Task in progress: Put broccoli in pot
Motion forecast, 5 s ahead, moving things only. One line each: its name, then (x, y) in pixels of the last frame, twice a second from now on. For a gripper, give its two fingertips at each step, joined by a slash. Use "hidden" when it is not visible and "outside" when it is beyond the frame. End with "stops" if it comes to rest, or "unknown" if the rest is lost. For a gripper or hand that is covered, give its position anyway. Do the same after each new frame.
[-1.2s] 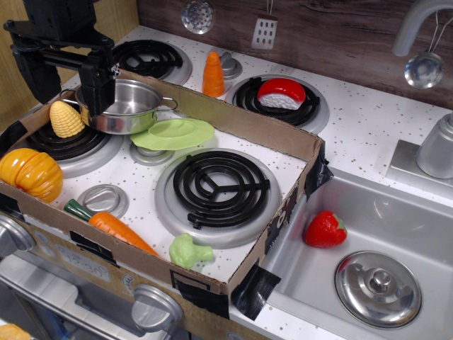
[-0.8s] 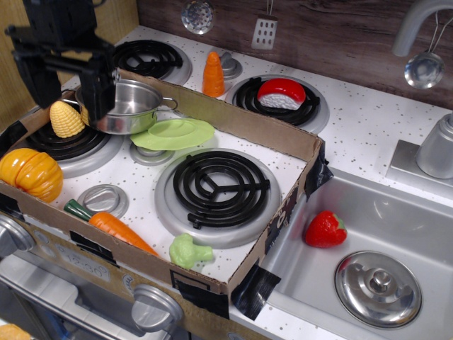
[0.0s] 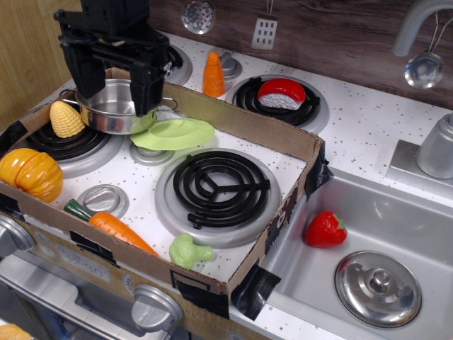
green toy broccoli: (188, 252) (188, 252) (188, 252) (188, 252) (188, 252) (188, 252) (187, 252) (185, 241) (171, 178) (149, 109) (128, 65)
black robot gripper: (88, 98)/(141, 116) (118, 151)/(174, 171) (130, 178)/(183, 197) (142, 204)/(196, 224) (154, 229)/(210, 251) (161, 244)/(213, 265) (164, 252)/(207, 270) (164, 248)/(201, 263) (149, 184)/(187, 200) (128, 116)/(165, 130) (109, 72)/(143, 85)

